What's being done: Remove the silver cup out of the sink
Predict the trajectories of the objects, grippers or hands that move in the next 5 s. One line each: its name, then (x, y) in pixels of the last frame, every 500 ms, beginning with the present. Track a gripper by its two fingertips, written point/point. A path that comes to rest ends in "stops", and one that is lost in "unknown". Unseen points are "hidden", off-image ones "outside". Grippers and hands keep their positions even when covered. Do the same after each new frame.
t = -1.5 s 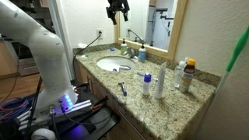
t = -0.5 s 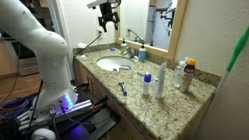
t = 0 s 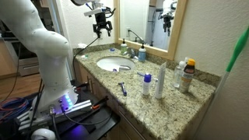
gripper: (109, 36)/(100, 38) (108, 36)/(100, 38) (106, 34)/(98, 37) (103, 20)/(95, 23) (104, 22)/(95, 25) (106, 34)/(99, 36) (105, 36)/(99, 38) (104, 36)/(97, 38) (104, 36)/(98, 38) (108, 36)/(101, 40) (110, 43)/(105, 46)

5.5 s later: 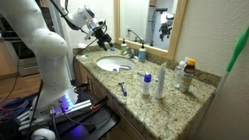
silver cup: (124, 69) (124, 69) (124, 69) (124, 69) (124, 69) (124, 69) (124, 69) (125, 69) (125, 69) (123, 68) (119, 67)
gripper: (112, 46)/(106, 50) (115, 58)/(108, 60) (115, 59)/(109, 60) (113, 59)/(107, 60) (117, 63)/(110, 63) (120, 63)/(113, 64) (123, 67)/(118, 68) (125, 66)/(121, 67) (124, 67)/(124, 67) (122, 67)/(122, 67) (120, 65)/(120, 65)

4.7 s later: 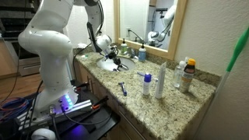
silver cup: (123, 68) (117, 66) (116, 65) (118, 60) (124, 50) (132, 46) (139, 49) (144, 57) (146, 60) (146, 58) (147, 57)
gripper: (121, 67)/(121, 67) (118, 64)/(118, 64) (117, 64)/(117, 63) (118, 61)/(118, 60) (121, 51)/(121, 50) (131, 44)/(131, 44) (135, 47)/(135, 46) (141, 58)/(141, 58) (143, 58)/(143, 58) (143, 54)/(143, 53) (143, 56)/(143, 55)

